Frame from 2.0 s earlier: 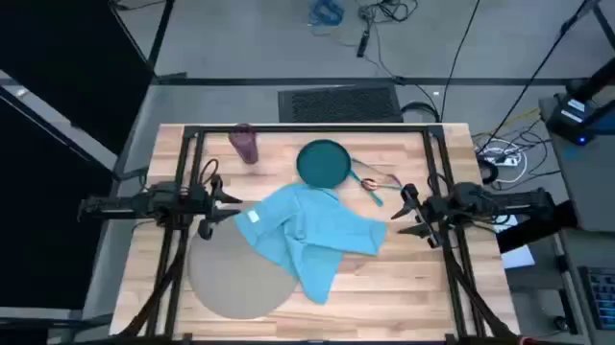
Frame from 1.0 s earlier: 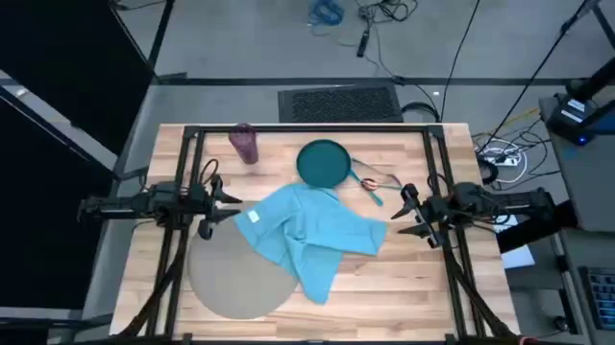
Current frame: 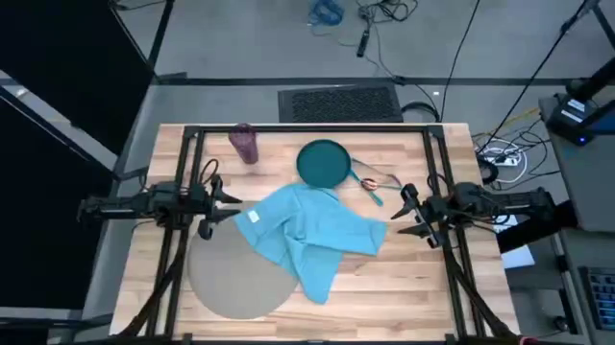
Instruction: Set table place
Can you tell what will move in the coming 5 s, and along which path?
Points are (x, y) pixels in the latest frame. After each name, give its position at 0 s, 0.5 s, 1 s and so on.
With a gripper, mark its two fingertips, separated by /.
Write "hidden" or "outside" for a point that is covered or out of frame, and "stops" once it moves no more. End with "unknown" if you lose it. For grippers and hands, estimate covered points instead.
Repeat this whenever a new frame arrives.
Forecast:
round gray placemat: (244, 260) (244, 260) (244, 260) (244, 260) (244, 260) (244, 260) (244, 260) (244, 260) (244, 260) (248, 262) (257, 265)
left gripper: (242, 201)/(241, 211) (241, 199)/(240, 209) (235, 183)/(234, 191) (224, 159)/(227, 166) (213, 139)/(219, 146) (232, 157)/(236, 164) (250, 175)/(254, 183) (244, 191)/(246, 199) (231, 207)/(232, 214) (234, 224)/(234, 232) (243, 235)/(243, 243)
right gripper: (390, 218)/(397, 232) (390, 218)/(397, 232) (391, 212)/(396, 225) (393, 179)/(393, 192) (391, 148)/(386, 159) (372, 140)/(365, 151) (353, 133)/(343, 143) (346, 138)/(337, 150) (343, 147)/(335, 159) (339, 167)/(333, 180) (338, 185)/(334, 199)

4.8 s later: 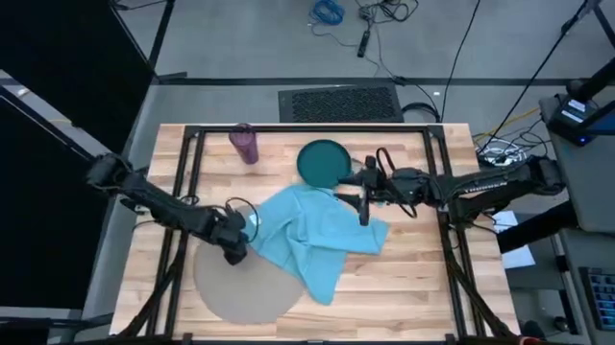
round gray placemat: (251, 264) (267, 266) (283, 269) (298, 270) (307, 270) stops
light blue cloth: (312, 235) (328, 238) (344, 240) (358, 241) (365, 243) (364, 243) (363, 243) (363, 243) (360, 244) (354, 237) (357, 196)
left gripper: (237, 235)/(237, 242) (252, 235)/(252, 243) (268, 235)/(268, 243) (282, 236)/(282, 243) (293, 235)/(294, 242) (288, 233)/(289, 241) (285, 233)/(285, 241) stops
right gripper: (337, 180)/(332, 195) (339, 192)/(336, 207) (341, 203)/(339, 218) (342, 212)/(341, 227) (341, 208)/(339, 223) (354, 213)/(350, 226) (370, 228)/(368, 244) (375, 244)/(376, 260) (369, 247)/(370, 257) (362, 229)/(363, 233) (373, 163)/(374, 167)

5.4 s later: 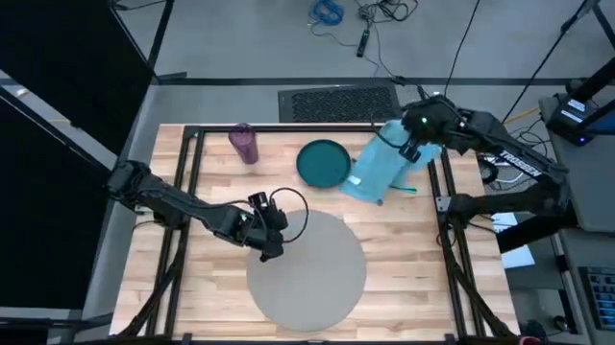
light blue cloth: (386, 163) (375, 171) (370, 175) stops
dark teal plate: (324, 164) (324, 164) (324, 164) (324, 164) (324, 164) (324, 164) (324, 164) (325, 165) (326, 170) (318, 191) (301, 234)
left gripper: (281, 235)/(281, 242) (281, 235)/(281, 243) (281, 235)/(281, 243) (290, 208)/(291, 217) (302, 167)/(304, 176) (303, 145)/(309, 155) (301, 145)/(309, 157) (304, 152)/(310, 161) (307, 156)/(309, 160) (301, 170)/(304, 174) (287, 208)/(290, 212)
right gripper: (403, 128)/(404, 132) (387, 139)/(388, 143) (379, 143)/(378, 154) (394, 135)/(389, 150) (407, 127)/(400, 141) (406, 129)/(399, 143) (407, 131)/(400, 146) (408, 134)/(401, 148) stops

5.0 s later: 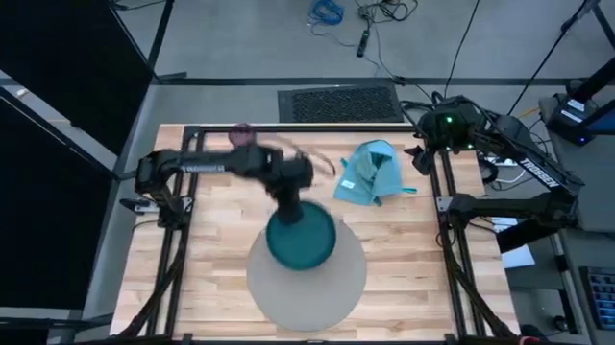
light blue cloth: (369, 174) (369, 174) (369, 174) (369, 174) (369, 174) (369, 174) (369, 174) (369, 174) (367, 176) (353, 183) (340, 178)
dark teal plate: (301, 235) (303, 287) (308, 296) stops
left gripper: (286, 209)/(289, 213) (287, 259)/(290, 263) (291, 267)/(294, 271) (291, 267)/(295, 272) (291, 257)/(297, 265) (285, 226)/(292, 239) (262, 185)/(268, 200) (261, 186)/(266, 203) (267, 186)/(272, 203) (284, 184)/(290, 199) (304, 194)/(308, 208)
right gripper: (410, 136)/(404, 150) (410, 136)/(404, 150) (406, 149)/(400, 165) (405, 149)/(399, 165) (405, 149)/(399, 165) (404, 149)/(398, 165) (399, 152)/(393, 166) (393, 162)/(389, 176) (381, 165)/(378, 175) (365, 166)/(364, 169) (362, 152)/(362, 155)

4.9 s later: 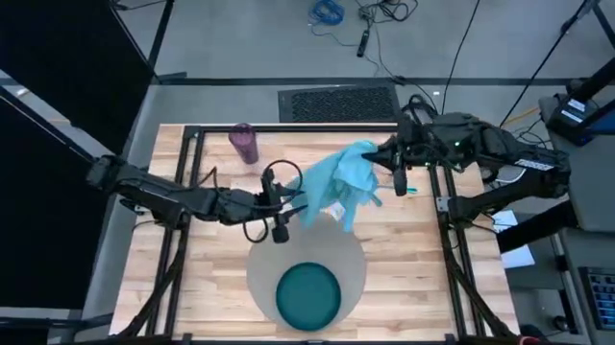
light blue cloth: (337, 181) (353, 166) (349, 174) (354, 180) (343, 176) (345, 181) (344, 180) (344, 184) stops
left gripper: (304, 192)/(307, 206) (306, 203)/(309, 217) (311, 195)/(317, 207) (307, 204)/(313, 216) (310, 198)/(314, 207) (310, 192)/(314, 201) stops
right gripper: (362, 154)/(362, 157) (359, 143)/(359, 146) (359, 147)/(359, 150) (359, 147)/(359, 150) (348, 151)/(348, 154) (349, 152)/(349, 155) (348, 151)/(348, 154) (348, 156)/(348, 159) stops

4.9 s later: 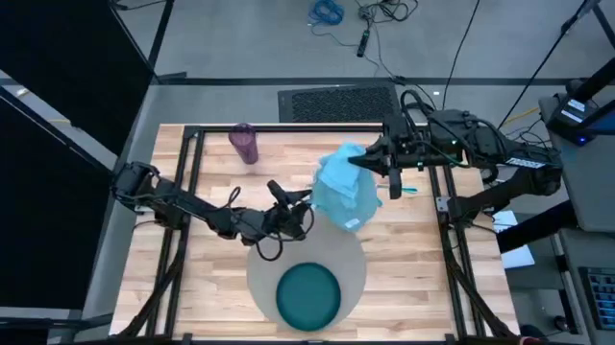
light blue cloth: (345, 188) (345, 187) (339, 180) (327, 190) (314, 200) (307, 208) (303, 206) (297, 186) (287, 187) (272, 179) (272, 168)
left gripper: (312, 191)/(311, 201) (316, 196)/(315, 198) (296, 191)/(297, 194) (293, 186)/(295, 188) (291, 180)/(292, 183) (287, 182)/(289, 185) (284, 167)/(286, 170) (270, 148)/(272, 150) (255, 119)/(257, 122) (263, 115)/(265, 118) (258, 105)/(260, 108)
right gripper: (348, 158)/(348, 161) (348, 158)/(348, 161) (364, 142)/(353, 158) (347, 156)/(337, 180) (330, 171)/(322, 202) (329, 172)/(317, 207) (326, 193)/(325, 213) (332, 182)/(331, 201) (333, 184)/(332, 204) (302, 201)/(304, 220) (296, 191)/(297, 216)

